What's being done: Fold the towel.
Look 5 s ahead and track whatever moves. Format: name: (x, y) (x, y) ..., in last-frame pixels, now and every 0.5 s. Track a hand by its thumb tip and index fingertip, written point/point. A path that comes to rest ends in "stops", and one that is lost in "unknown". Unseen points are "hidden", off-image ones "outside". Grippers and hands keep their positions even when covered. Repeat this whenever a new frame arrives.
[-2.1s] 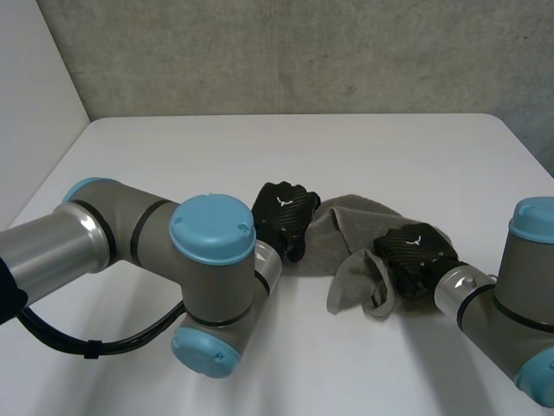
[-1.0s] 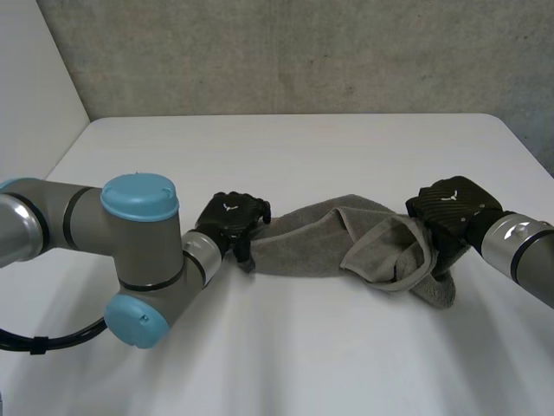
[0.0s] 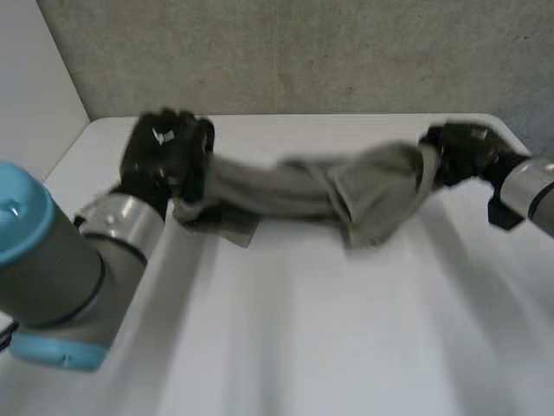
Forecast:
grey towel: (316, 191) (329, 250) (324, 248) (308, 195) (288, 163) (281, 183) (281, 212) (279, 212) (312, 202) (301, 211) (298, 213)
left robot hand: (192, 198)/(208, 151) (215, 259)/(234, 216) (211, 257)/(230, 213) (189, 187)/(203, 145) (165, 161)/(175, 123) (165, 203)/(177, 164) (175, 250)/(193, 206) (174, 250)/(192, 208) (174, 252)/(193, 208) (178, 262)/(200, 208) (206, 267)/(236, 220)
right robot hand: (441, 182)/(424, 147) (455, 244)/(422, 178) (377, 259)/(351, 222) (384, 136)/(360, 104) (420, 110)/(396, 74) (427, 194)/(399, 150) (428, 267)/(392, 208) (400, 276)/(374, 243) (489, 193)/(478, 159) (483, 212)/(469, 182) (476, 221)/(462, 193)

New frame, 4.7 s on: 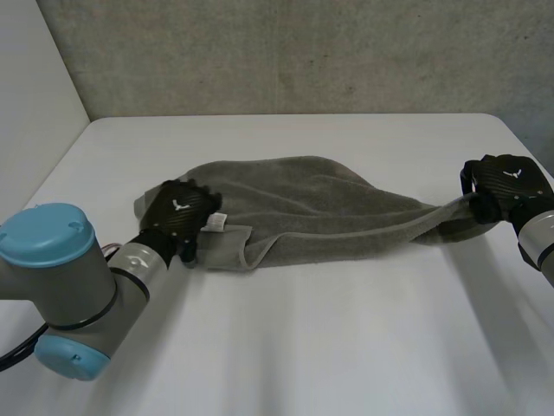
grey towel: (299, 213) (297, 213) (296, 213) (303, 150) (299, 106) (286, 103) (273, 100) (276, 182) (298, 208) (312, 216) (311, 217)
left robot hand: (190, 262)/(217, 205) (216, 271)/(248, 230) (219, 266)/(250, 230) (124, 128)/(143, 92) (79, 52)/(90, 16) (105, 73)/(113, 35) (130, 94)/(136, 55) (146, 222)/(162, 182) (133, 232)/(158, 188) (152, 211)/(174, 170) (172, 193)/(189, 143)
right robot hand: (479, 218)/(465, 189) (474, 222)/(459, 195) (470, 220)/(455, 193) (512, 105)/(498, 76) (516, 44)/(501, 10) (473, 66)/(455, 28) (429, 88)/(409, 45) (427, 209)/(401, 172) (487, 206)/(458, 167) (479, 187)/(456, 152) (449, 173)/(433, 126)

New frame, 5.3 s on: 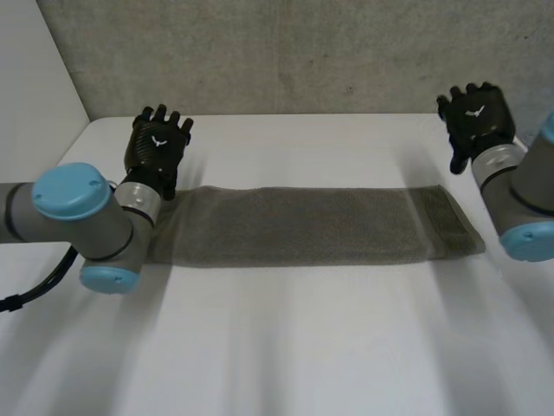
grey towel: (310, 226) (309, 226) (316, 227) (382, 240) (353, 241) (341, 240) (340, 239) (312, 238) (306, 239) stops
left robot hand: (171, 196)/(189, 121) (183, 237)/(199, 151) (186, 245)/(201, 161) (180, 239)/(194, 150) (187, 232)/(203, 141) (219, 237)/(239, 149) (256, 246)/(280, 160) (210, 225)/(222, 134) (217, 207)/(224, 113) (269, 228)/(280, 141) (267, 247)/(280, 165)
right robot hand: (456, 170)/(441, 100) (458, 253)/(436, 211) (474, 247)/(459, 221) (539, 196)/(530, 161) (331, 232)/(316, 205) (338, 250)/(323, 224) (417, 258)/(402, 229) (290, 263)/(271, 240) (309, 233)/(271, 164) (347, 236)/(325, 166) (344, 243)/(322, 174)

